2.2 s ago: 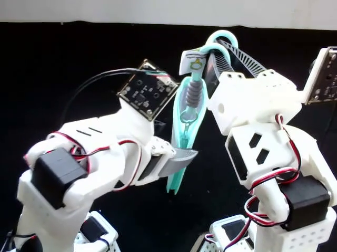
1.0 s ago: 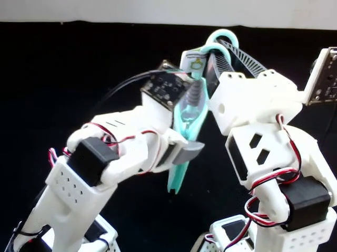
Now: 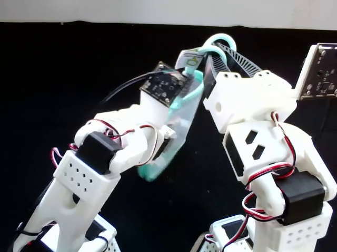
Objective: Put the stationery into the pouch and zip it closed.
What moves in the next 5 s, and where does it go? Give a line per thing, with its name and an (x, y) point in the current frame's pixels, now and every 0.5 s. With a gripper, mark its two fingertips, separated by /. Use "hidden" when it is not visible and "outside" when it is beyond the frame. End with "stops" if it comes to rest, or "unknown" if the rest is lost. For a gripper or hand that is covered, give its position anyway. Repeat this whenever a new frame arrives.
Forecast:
clear zip pouch with mint trim: (170, 128) (170, 129) (167, 128) (160, 130) (154, 132) (150, 135) (141, 134) (132, 133) (132, 136) (134, 134) (133, 131)
small pale blue eraser: hidden hidden hidden (171, 130) (167, 133) (164, 137) hidden hidden hidden hidden hidden
left gripper: (168, 122)/(178, 128) (169, 123)/(182, 131) (166, 122)/(174, 127) (158, 121)/(162, 124) (152, 123)/(155, 125) (151, 126)/(154, 128) (152, 124)/(154, 126) (149, 120)/(152, 122) (146, 118)/(149, 120) (149, 114)/(152, 116) (145, 108)/(148, 110)
right gripper: (210, 46)/(215, 43) (211, 48)/(216, 44) (211, 49)/(217, 46) (220, 50)/(225, 47) (245, 31)/(250, 28) (261, 15)/(267, 12) (281, 17)/(287, 14) (305, 13)/(311, 12) (309, 0)/(315, 0) (265, 0)/(271, 0) (227, 0)/(234, 0)

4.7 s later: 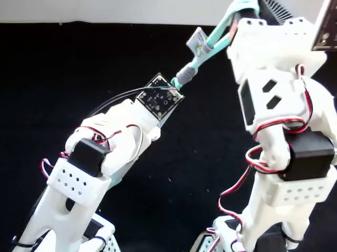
clear zip pouch with mint trim: (135, 133) (132, 129) (130, 125) (131, 113) (134, 131) (121, 141) (123, 146) (123, 147) (123, 148) (125, 146) (130, 142)
green and white glue stick: hidden hidden hidden (115, 149) hidden (114, 176) (113, 179) (113, 178) hidden hidden hidden
left gripper: (150, 112)/(153, 114) (142, 106)/(145, 108) (142, 98)/(144, 100) (138, 82)/(143, 85) (146, 110)/(151, 112) (121, 130)/(128, 134) (112, 134)/(128, 143) (110, 135)/(128, 144) (116, 136)/(135, 145) (117, 125)/(137, 139) (122, 121)/(141, 135)
right gripper: (247, 0)/(253, 0) (214, 0)/(221, 0) (163, 43)/(169, 40) (222, 33)/(227, 30) (240, 28)/(246, 25) (224, 27)/(230, 24) (222, 28)/(229, 25) (222, 28)/(229, 25) (221, 29)/(228, 26) (218, 31)/(225, 27) (213, 31)/(220, 28)

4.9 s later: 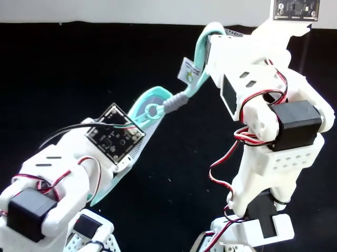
clear zip pouch with mint trim: (128, 144) (134, 133) (126, 138) (119, 148) (115, 150) (115, 143) (116, 136) (102, 150) (99, 154) (99, 151) (98, 148)
left gripper: (121, 120)/(143, 137) (128, 124)/(133, 128) (117, 127)/(123, 132) (120, 131)/(125, 135) (118, 129)/(124, 133) (113, 127)/(119, 131) (108, 125)/(115, 129) (85, 139)/(108, 149) (83, 141)/(109, 153) (88, 144)/(99, 150) (82, 145)/(101, 152)
right gripper: (213, 31)/(220, 28) (213, 31)/(220, 28) (247, 42)/(252, 39) (261, 56)/(266, 54) (244, 64)/(249, 62) (213, 48)/(219, 45) (183, 32)/(189, 28) (162, 33)/(169, 30) (158, 36)/(164, 33) (160, 35)/(166, 32) (163, 29)/(170, 26)

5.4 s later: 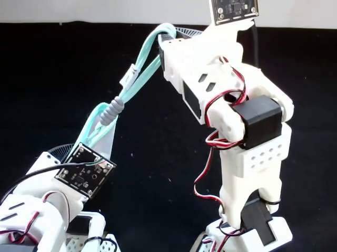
clear zip pouch with mint trim: (94, 146) (87, 143) (85, 150) (89, 142) (126, 122) (183, 99) (201, 82) (182, 92) (165, 103) (166, 102) (171, 100)
orange pen: hidden (91, 134) hidden hidden hidden (209, 108) (212, 88) (193, 93) (174, 102) (174, 102) hidden
white pen: hidden hidden hidden hidden hidden (205, 103) (213, 92) (191, 97) (170, 105) (171, 105) (175, 104)
left gripper: (77, 144)/(86, 148) (79, 141)/(84, 144) (83, 141)/(88, 144) (85, 137)/(89, 140) (86, 134)/(90, 137) (87, 133)/(92, 136) (84, 123)/(89, 126) (88, 117)/(100, 123) (96, 110)/(115, 120) (116, 92)/(134, 104) (133, 92)/(149, 106)
right gripper: (162, 30)/(168, 27) (180, 28)/(186, 25) (208, 36)/(214, 34) (228, 16)/(234, 15) (239, 0)/(245, 0) (247, 0)/(253, 0) (232, 0)/(239, 0) (182, 0)/(189, 0) (138, 2)/(145, 0) (144, 1)/(150, 0) (166, 0)/(173, 0)

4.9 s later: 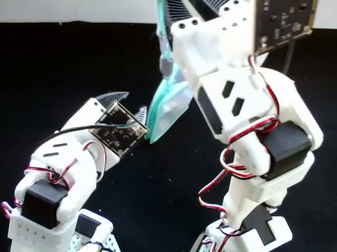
clear zip pouch with mint trim: (171, 100) (171, 99) (171, 99) (171, 96) (173, 89) (169, 95) (165, 102) (167, 101) (158, 92) (150, 83) (138, 96)
orange pen: hidden hidden hidden hidden hidden (166, 108) (164, 108) (164, 107) (157, 99) hidden (135, 109)
white pen: (175, 104) hidden hidden hidden hidden (165, 111) (163, 111) (163, 110) (155, 103) hidden (134, 115)
green and white glue stick: (173, 114) hidden hidden hidden hidden (171, 122) (173, 123) (178, 124) hidden hidden (165, 137)
small pale blue eraser: hidden hidden hidden hidden hidden (187, 106) (188, 109) (191, 110) hidden hidden (159, 109)
left gripper: (130, 92)/(146, 106) (145, 90)/(163, 103) (159, 86)/(175, 98) (164, 80)/(172, 87) (163, 85)/(168, 90) (148, 89)/(153, 92) (136, 90)/(140, 93) (132, 90)/(136, 93) (126, 84)/(130, 87) (130, 84)/(134, 87) (106, 88)/(110, 91)
right gripper: (165, 0)/(172, 0) (168, 0)/(175, 0) (170, 0)/(177, 0) (181, 0)/(187, 0) (228, 0)/(234, 0) (271, 0)/(277, 0) (312, 0)/(318, 0) (326, 0)/(333, 0) (228, 50)/(236, 49) (187, 88)/(197, 85) (227, 98)/(236, 97)

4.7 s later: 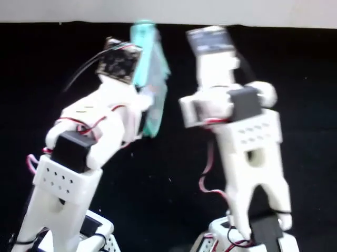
clear zip pouch with mint trim: (150, 81) (131, 105) (154, 149) (148, 140) (146, 144) (143, 148) stops
orange pen: hidden (135, 109) (157, 143) (153, 139) (151, 141) (148, 144) stops
white pen: hidden (134, 115) (155, 150) (150, 145) (148, 147) (146, 150) stops
black marker with red caps: hidden (135, 122) (157, 155) (149, 152) (147, 154) (144, 156) stops
green and white glue stick: hidden (165, 137) (199, 157) (182, 167) (182, 163) (183, 159) stops
small pale blue eraser: hidden (159, 109) (183, 132) (178, 132) (175, 134) (172, 137) stops
left gripper: (135, 87)/(140, 89) (86, 89)/(90, 91) (108, 133)/(113, 135) (86, 120)/(103, 125) (75, 132)/(92, 135) (64, 143)/(81, 145) (72, 166)/(77, 167) (66, 177)/(70, 177) stops
right gripper: (203, 90)/(213, 88) (243, 103)/(251, 103) (193, 142)/(200, 140) (194, 139)/(203, 136) (208, 138)/(215, 136) (221, 138)/(228, 137) (231, 159)/(235, 159) (237, 175)/(241, 175) stops

